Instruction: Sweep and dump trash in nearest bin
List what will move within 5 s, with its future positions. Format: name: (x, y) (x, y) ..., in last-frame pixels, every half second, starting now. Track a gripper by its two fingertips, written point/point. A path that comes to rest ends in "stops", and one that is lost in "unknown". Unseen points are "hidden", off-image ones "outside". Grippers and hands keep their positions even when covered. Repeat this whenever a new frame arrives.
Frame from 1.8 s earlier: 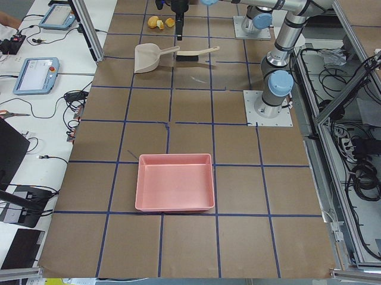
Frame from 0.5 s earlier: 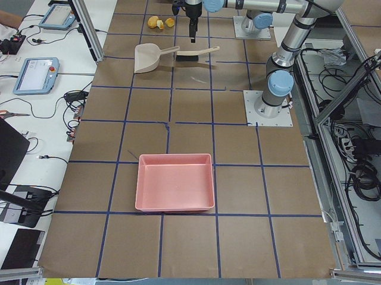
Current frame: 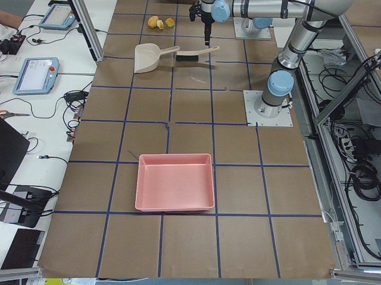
beige hand brush with black bristles: (194, 55) (194, 55) (194, 55) (194, 55) (194, 55) (194, 55) (194, 55) (194, 50) (197, 49) (200, 50) (196, 55)
robot's left gripper: (207, 46)/(208, 36) (212, 47)/(213, 37) (209, 50)/(212, 40) (208, 53)/(211, 45) (209, 55)/(211, 47) (210, 55)/(211, 50) (210, 55)/(211, 51) (211, 52)/(211, 50) (213, 50)/(213, 47) (218, 52)/(219, 49) (221, 54)/(221, 51)
robot's right gripper: outside outside outside outside outside outside outside outside outside outside (181, 9)/(181, 2)

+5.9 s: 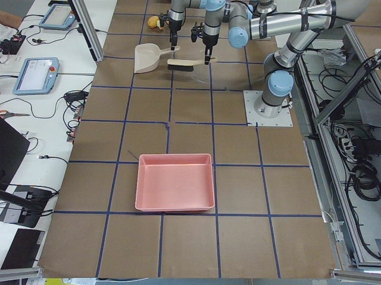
beige hand brush with black bristles: (186, 64) (181, 65) (176, 65) (172, 65) (171, 67) (170, 64) (165, 56) (162, 47) (161, 39) (158, 34) (153, 30)
beige dustpan: (150, 57) (150, 57) (149, 57) (149, 57) (145, 40) (150, 13) (159, 3) (159, 1) (161, 3) (163, 7) (163, 8)
robot's left gripper: (207, 65)/(207, 62) (198, 64)/(199, 61) (192, 64)/(192, 61) (192, 64)/(192, 61) (192, 64)/(192, 61) (191, 62)/(190, 59) (184, 52)/(184, 49) (181, 44)/(180, 41) (181, 37)/(180, 34) (177, 32)/(177, 29) (171, 30)/(171, 27)
robot's right gripper: (173, 51)/(172, 44) (173, 54)/(172, 47) (172, 55)/(171, 50) (171, 54)/(171, 51) (167, 34)/(167, 31) outside outside outside outside outside outside

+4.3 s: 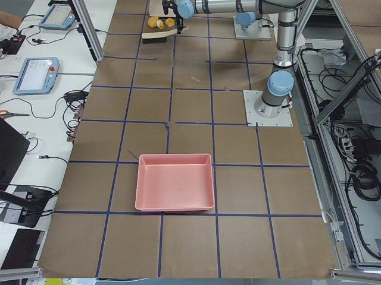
beige hand brush with black bristles: (160, 36) (156, 32) (151, 28) (153, 27) (157, 27) (159, 28) (162, 26) (164, 24) (166, 21) (167, 19) (169, 18)
orange bread roll: (153, 22) (153, 22) (153, 22) (153, 22) (153, 22) (153, 21) (154, 20) (155, 18) (157, 16) stops
robot's left gripper: (179, 34)/(179, 31) (174, 32)/(174, 29) (168, 29)/(168, 26) (169, 28)/(169, 26) (172, 29)/(172, 27) (174, 30)/(174, 28) (177, 29)/(178, 27) (181, 26)/(182, 24) (182, 23)/(182, 21) stops

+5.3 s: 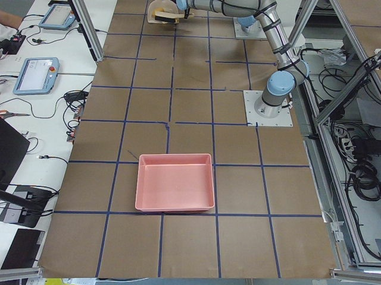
beige hand brush with black bristles: (170, 17) (171, 14) (172, 12) (173, 10) (173, 9) (171, 8) (168, 6) (164, 5) (163, 16) (161, 30) (160, 43)
robot's left gripper: (186, 19)/(186, 17) (186, 16)/(186, 14) (188, 14)/(188, 11) (189, 13)/(189, 10) (188, 12)/(189, 9) (187, 13)/(187, 10) (184, 12)/(185, 9) (180, 9)/(181, 6) (171, 11)/(171, 8) (163, 20)/(163, 17) (175, 40)/(174, 37)

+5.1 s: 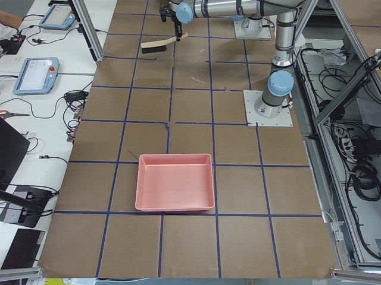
beige hand brush with black bristles: (160, 45) (176, 48) (187, 51) (190, 53) (193, 56) stops
beige dustpan: hidden hidden hidden hidden hidden hidden hidden hidden hidden (154, 1) (146, 9)
robot's left gripper: (178, 42)/(177, 39) (199, 51)/(198, 49) (207, 50)/(207, 47) (208, 54)/(208, 51) (211, 57)/(211, 54) (212, 57)/(212, 55) (212, 59)/(212, 54) (212, 60)/(211, 51) (206, 53)/(206, 43) (193, 46)/(192, 36) (183, 45)/(182, 34)

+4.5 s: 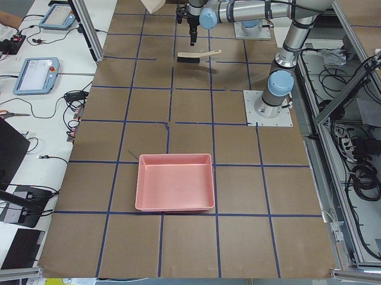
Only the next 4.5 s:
beige dustpan: (154, 1) (146, 9) (143, 23) (144, 42) (146, 49) (149, 53) (151, 56) stops
robot's left gripper: (192, 46)/(191, 35) (183, 45)/(182, 34) (186, 46)/(185, 35) (187, 46)/(186, 35) (185, 46)/(184, 34) (183, 45)/(183, 34) stops
robot's right gripper: outside outside (163, 17)/(163, 14) (165, 38)/(165, 36) (167, 47)/(167, 44) (170, 50)/(170, 47) (172, 50)/(172, 47) (170, 45)/(170, 37) (173, 14)/(175, 7) outside

